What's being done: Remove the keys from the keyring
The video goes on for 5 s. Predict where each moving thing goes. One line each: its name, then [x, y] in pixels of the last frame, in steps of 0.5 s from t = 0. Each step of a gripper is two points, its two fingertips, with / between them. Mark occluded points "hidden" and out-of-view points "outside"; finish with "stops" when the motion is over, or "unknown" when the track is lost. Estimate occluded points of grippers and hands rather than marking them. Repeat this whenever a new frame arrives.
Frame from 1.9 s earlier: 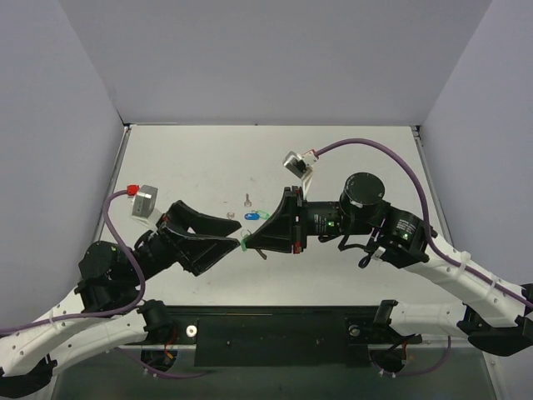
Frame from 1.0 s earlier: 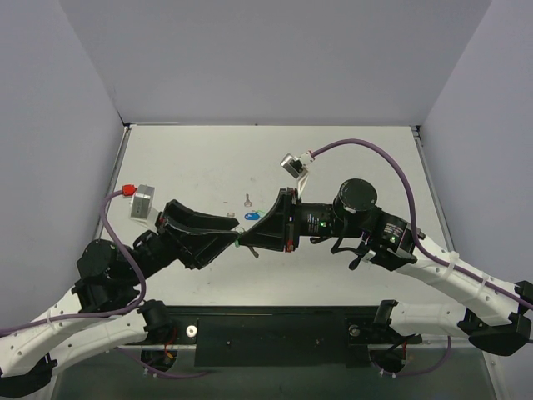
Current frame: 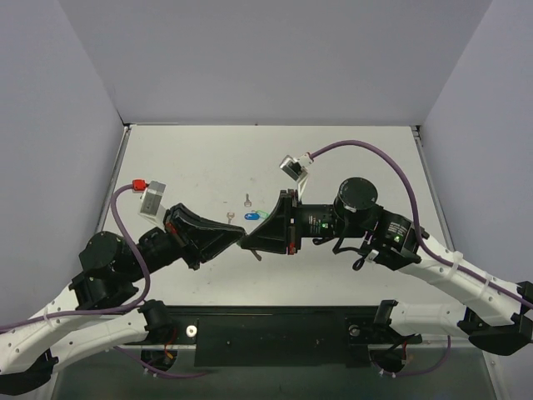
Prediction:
green key tag: [240, 242] [244, 255] [246, 262] [247, 265] [249, 267] hidden [242, 246] [238, 245] [240, 244] [245, 253] [251, 261]
thin metal keyring: [244, 235] [248, 249] [250, 255] [252, 259] [254, 261] [250, 253] [244, 238] [243, 235] [246, 237] [251, 248] [258, 256]
silver key: [254, 252] [259, 263] [262, 269] [264, 273] [265, 274] [262, 267] [255, 254] [253, 252] [254, 253] [261, 263] [267, 272]
robot's left gripper: [245, 230]/[245, 230] [249, 245]/[249, 245] [251, 252]/[251, 252] [252, 255]/[252, 255] [256, 254]/[257, 260] [241, 234]/[249, 251] [242, 226]/[244, 237] [245, 226]/[246, 230] [247, 231]/[247, 231] [253, 244]/[253, 244] [263, 257]/[263, 257]
robot's right gripper: [241, 244]/[241, 243] [246, 256]/[247, 255] [249, 263]/[249, 262] [249, 265]/[250, 264] [252, 269]/[253, 268] [249, 261]/[249, 259] [241, 245]/[241, 244] [240, 243]/[240, 242] [240, 244]/[241, 243] [246, 256]/[247, 255] [253, 267]/[253, 266]

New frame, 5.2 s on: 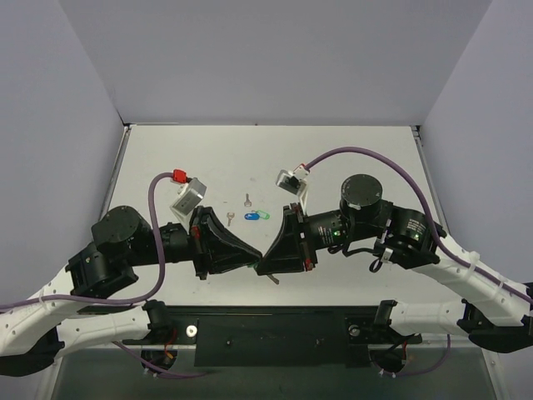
green key tag: [253, 264] [244, 252] [238, 245] [237, 243] [236, 241] [240, 244] [243, 253] [245, 258] [246, 260] [248, 261] [247, 253]
thin metal keyring: [261, 259] [248, 245] [242, 237] [241, 234] [241, 232] [244, 235] [248, 244] [249, 249] [250, 251] [250, 251] [249, 244]
silver key: [270, 276] [259, 263] [252, 255] [251, 253] [250, 251] [254, 255] [257, 262] [259, 267] [261, 268] [261, 268] [260, 262]
robot's left gripper: [264, 258]/[264, 258] [257, 237]/[263, 258] [228, 221]/[229, 238] [239, 225]/[241, 233] [241, 226]/[241, 226] [244, 228]/[244, 228] [249, 240]/[249, 240] [251, 246]/[251, 246] [251, 248]/[251, 248] [252, 249]/[252, 249] [238, 230]/[246, 250]
robot's right gripper: [254, 269]/[254, 267] [242, 253]/[242, 252] [239, 247]/[240, 246] [237, 243]/[238, 242] [237, 242]/[238, 241] [240, 245]/[240, 243] [244, 255]/[244, 253] [247, 259]/[247, 258] [248, 261]/[248, 260] [248, 261]/[248, 260] [249, 256]/[249, 255]

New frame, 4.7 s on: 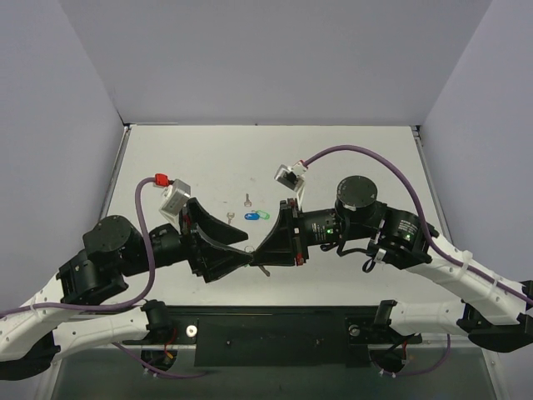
green key tag: [249, 261] [245, 247] [240, 239] [248, 247] [239, 249] [219, 237] [211, 223] [215, 232] [218, 240] stops
thin metal keyring: [250, 251] [248, 238] [243, 230] [251, 239] [241, 240] [221, 228] [213, 215] [219, 223] [221, 230] stops
silver key: [261, 267] [258, 257] [252, 250] [258, 257] [249, 259] [229, 246] [221, 235] [225, 243] [228, 250] stops
robot's left gripper: [248, 235]/[255, 255] [221, 223]/[226, 239] [216, 213]/[220, 229] [225, 209]/[234, 222] [224, 211]/[232, 225] [213, 215]/[219, 228] [204, 212]/[211, 222] [207, 209]/[213, 216] [216, 210]/[220, 216] [214, 214]/[217, 219] [218, 219]/[219, 221]
robot's right gripper: [249, 260]/[249, 259] [246, 249]/[247, 248] [240, 240]/[241, 239] [249, 250]/[249, 250] [239, 249]/[239, 248] [217, 236]/[217, 236] [211, 224]/[210, 224] [215, 233]/[215, 233] [218, 241]/[217, 241] stops

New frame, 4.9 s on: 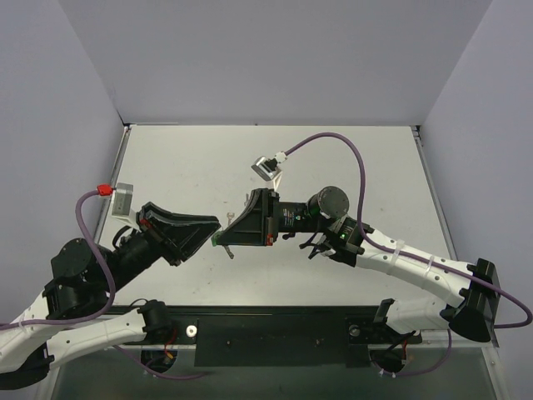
green key tag: [216, 238] [215, 238] [217, 242] [220, 245] [226, 247] [230, 253] [237, 260] [241, 266] [245, 267] hidden [238, 287]
thin metal keyring: [220, 229] [219, 229] [222, 233] [226, 236] [230, 238] [235, 243] [242, 252] hidden hidden hidden hidden
silver key: [227, 250] [227, 250] [230, 254] [235, 254] [240, 254] [244, 258] [252, 265] [255, 271] [259, 264] [262, 251] [265, 251]
robot's left gripper: [217, 218]/[220, 221] [219, 221]/[219, 221] [223, 228]/[223, 228] [226, 232]/[226, 232] [230, 234]/[230, 234] [235, 241]/[235, 241] [243, 251]/[243, 251] [246, 260]/[246, 260] [247, 273]/[247, 273] [248, 283]/[248, 283] [241, 277]/[241, 277]
robot's right gripper: [216, 240]/[215, 239] [215, 240]/[215, 240] [219, 244]/[219, 244] [224, 245]/[223, 244] [228, 243]/[228, 243] [233, 248]/[233, 248] [240, 259]/[240, 259] [243, 265]/[244, 265] [246, 261]/[247, 261] [247, 247]/[247, 246] [252, 246]/[253, 245]

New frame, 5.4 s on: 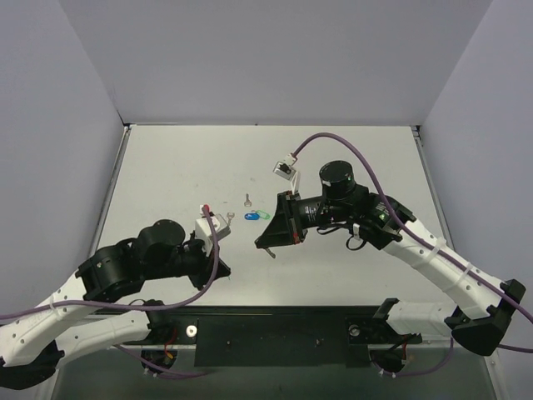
green key tag: [228, 275] [220, 266] [216, 259] [210, 254] [206, 252] [206, 251] [206, 249] [208, 239] [210, 213] [216, 194] [224, 190]
silver key: [268, 251] [272, 240] [272, 226] [263, 213] [252, 210] [244, 210] stops
robot's left gripper: [229, 271]/[229, 271] [220, 259]/[220, 259] [215, 251]/[215, 251] [208, 245]/[208, 245] [203, 242]/[203, 242] [202, 242]/[202, 242] [201, 241]/[201, 241] [208, 233]/[208, 233] [207, 203]/[207, 203] [209, 184]/[209, 184] [216, 178]/[225, 176]
robot's right gripper: [257, 244]/[257, 243] [263, 238]/[264, 237] [266, 219]/[268, 219] [258, 206]/[259, 206] [248, 202]/[250, 202] [240, 200]/[249, 200] [245, 200]/[263, 198] [271, 214]/[297, 211] [284, 221]/[313, 219] [294, 232]/[322, 231] [296, 237]/[324, 236]

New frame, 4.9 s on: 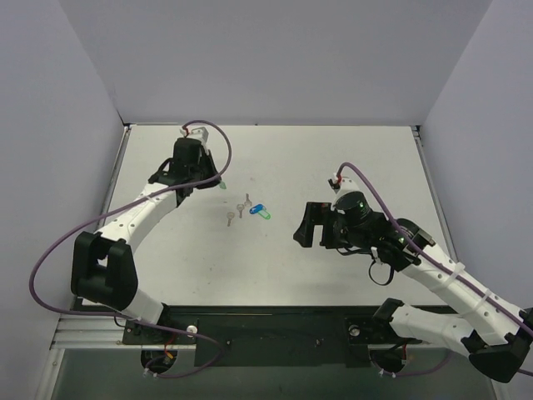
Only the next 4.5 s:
green key tag: [222, 184] [232, 212] stops
robot's left gripper: [218, 178]/[219, 177] [214, 175]/[235, 171] [196, 174]/[221, 174] [176, 208]/[203, 208] [171, 222]/[197, 220] [175, 224]/[201, 224] stops
robot's right gripper: [295, 236]/[323, 235] [297, 236]/[326, 235] [305, 230]/[335, 229] [317, 216]/[351, 217] [323, 214]/[358, 214] [356, 215]/[387, 223] [379, 214]/[407, 228] [381, 211]/[408, 225] [374, 207]/[402, 217] [370, 206]/[399, 215]

